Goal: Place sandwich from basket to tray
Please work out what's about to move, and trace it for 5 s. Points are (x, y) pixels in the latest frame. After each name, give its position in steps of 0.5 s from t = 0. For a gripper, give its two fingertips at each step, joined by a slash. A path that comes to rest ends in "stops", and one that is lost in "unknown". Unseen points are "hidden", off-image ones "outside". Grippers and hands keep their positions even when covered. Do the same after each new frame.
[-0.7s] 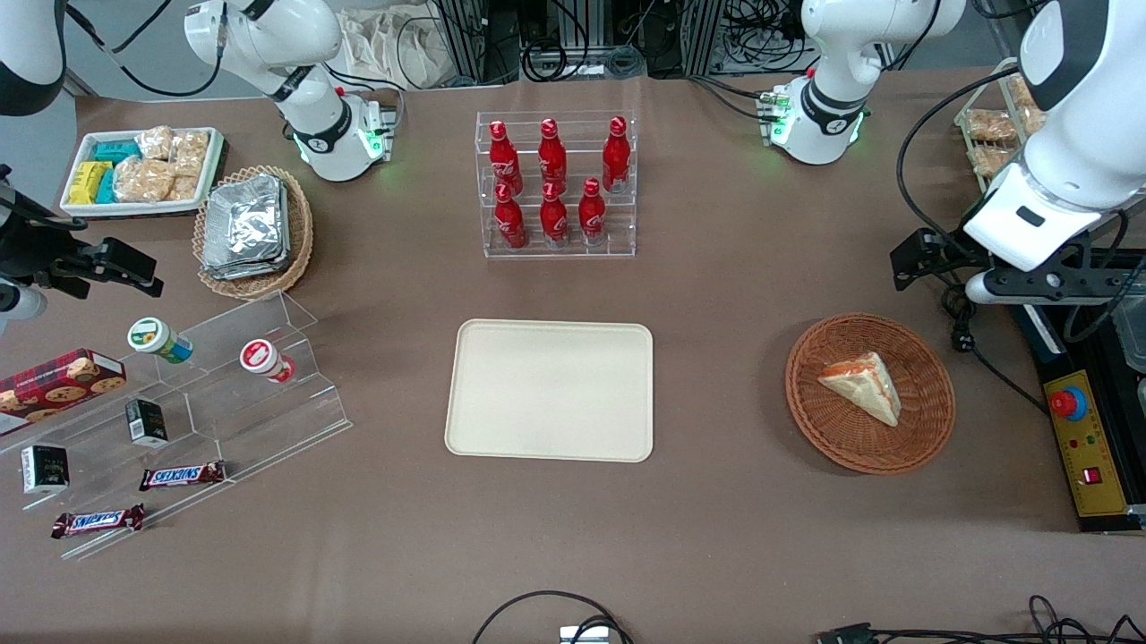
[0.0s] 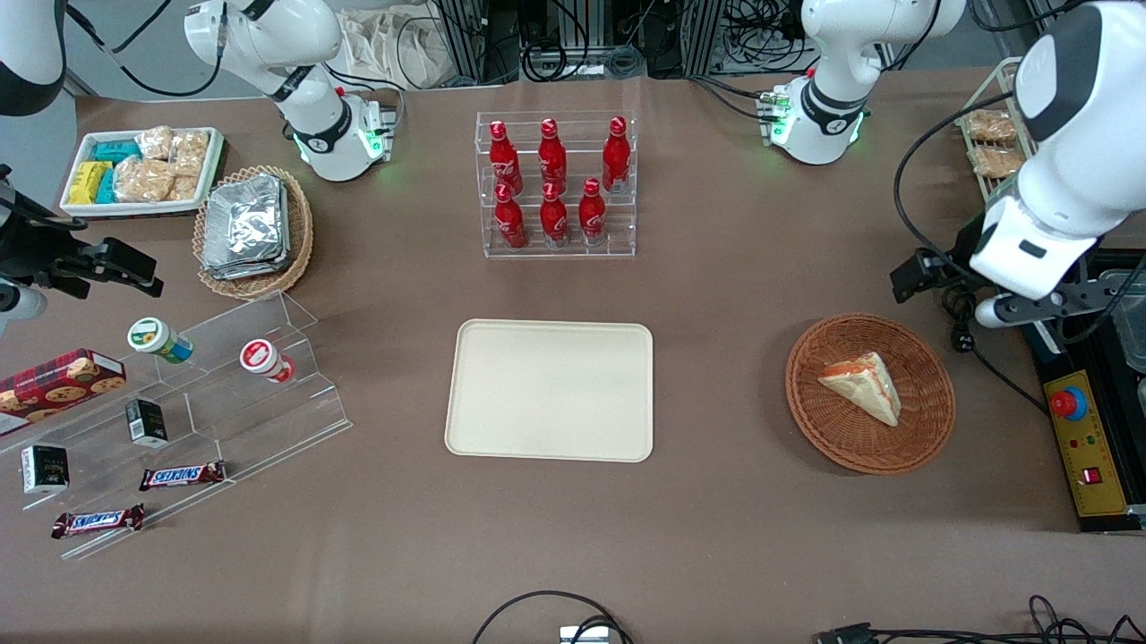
triangular sandwich: (863, 386) (863, 386) (863, 386) (863, 386) (863, 386) (866, 380) (869, 374) (811, 358) (714, 357) (645, 377) (622, 393)
gripper: (901, 296)/(966, 285) (894, 354)/(935, 317) (862, 384)/(892, 347) (848, 398)/(876, 363) (847, 396)/(870, 367) (861, 389)/(867, 381) (880, 366)/(890, 359) (812, 320)/(824, 317) (696, 305)/(707, 305) (631, 339)/(640, 340) (628, 371)/(636, 373)

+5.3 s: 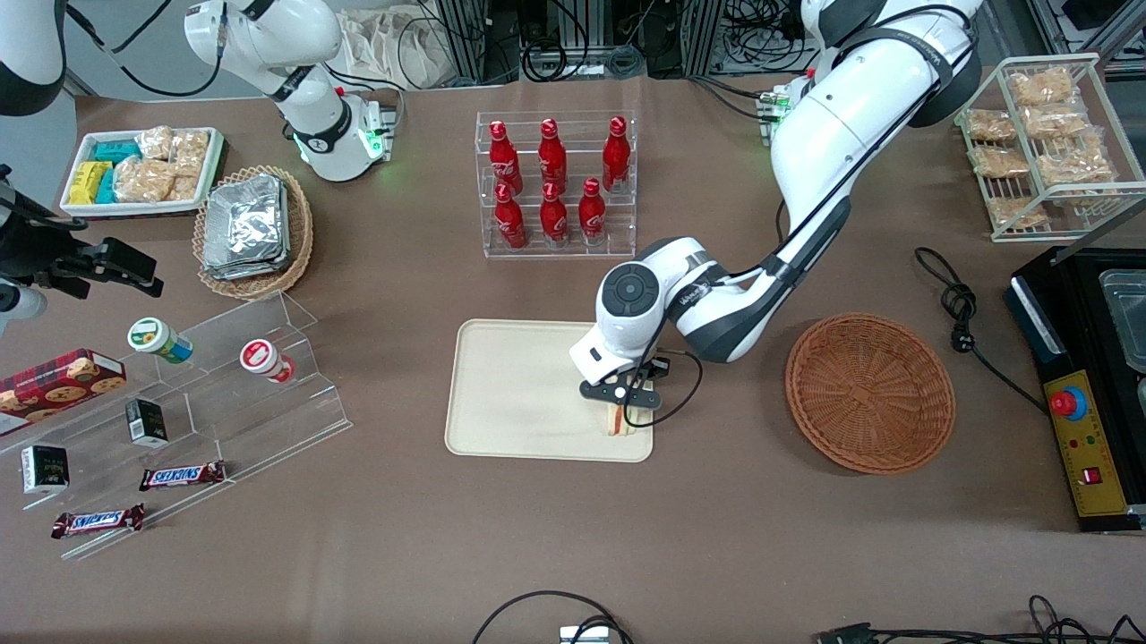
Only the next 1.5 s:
gripper: (621, 376)/(635, 379) (615, 375)/(664, 378) (691, 372)/(750, 368) (823, 353)/(889, 348)

